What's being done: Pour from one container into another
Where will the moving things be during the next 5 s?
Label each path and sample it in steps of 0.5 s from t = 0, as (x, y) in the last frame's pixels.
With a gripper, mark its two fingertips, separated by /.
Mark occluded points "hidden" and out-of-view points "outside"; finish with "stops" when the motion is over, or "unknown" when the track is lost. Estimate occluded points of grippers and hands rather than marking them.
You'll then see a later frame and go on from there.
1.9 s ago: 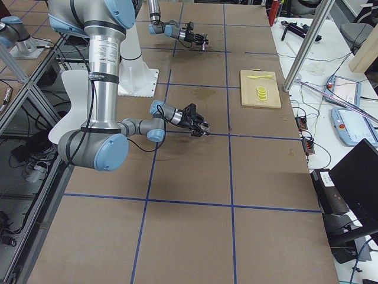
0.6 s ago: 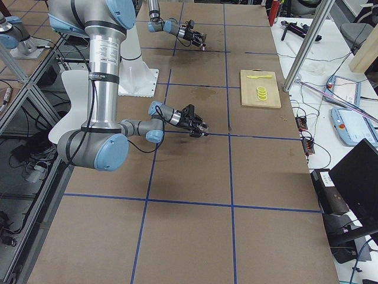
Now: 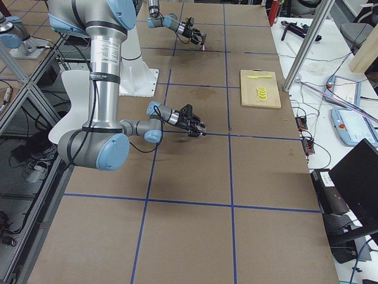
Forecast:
robot's left gripper: (204, 39)/(204, 46) (203, 37)/(201, 44) (201, 37)/(199, 43) (200, 35)/(197, 42) (199, 36)/(196, 43) (198, 36)/(195, 42) (197, 34)/(193, 40) (196, 32)/(192, 38) (198, 29)/(194, 35) (199, 25)/(194, 32) (201, 20)/(195, 27)
robot's right gripper: (207, 128)/(206, 135) (205, 128)/(205, 135) (205, 129)/(205, 135) (205, 128)/(204, 137) (204, 126)/(203, 138) (203, 127)/(203, 139) (201, 126)/(201, 139) (194, 125)/(194, 138) (183, 119)/(184, 131) (179, 116)/(181, 128) (176, 115)/(177, 127)

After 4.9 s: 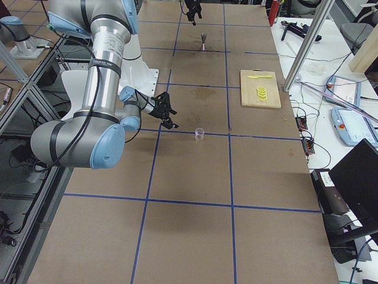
robot's left gripper: (200, 21)/(195, 27) (202, 19)/(197, 26) (208, 13)/(202, 20) (214, 6)/(207, 13) (220, 1)/(213, 8) outside/(220, 3) outside outside outside/(214, 1) stops
robot's right gripper: (177, 115)/(178, 127) (177, 115)/(177, 128) (180, 114)/(180, 127) (183, 115)/(184, 129) (185, 119)/(188, 134) (191, 133)/(197, 148) (199, 165)/(206, 184) (199, 178)/(203, 200) (193, 188)/(196, 211) (196, 188)/(195, 211) (197, 187)/(194, 210)

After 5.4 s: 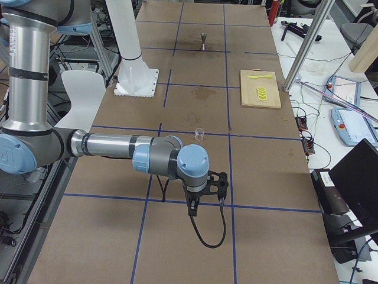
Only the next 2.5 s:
robot's right gripper: (197, 187)/(194, 210) (199, 190)/(196, 213) (203, 193)/(200, 215) (204, 190)/(201, 213) stops

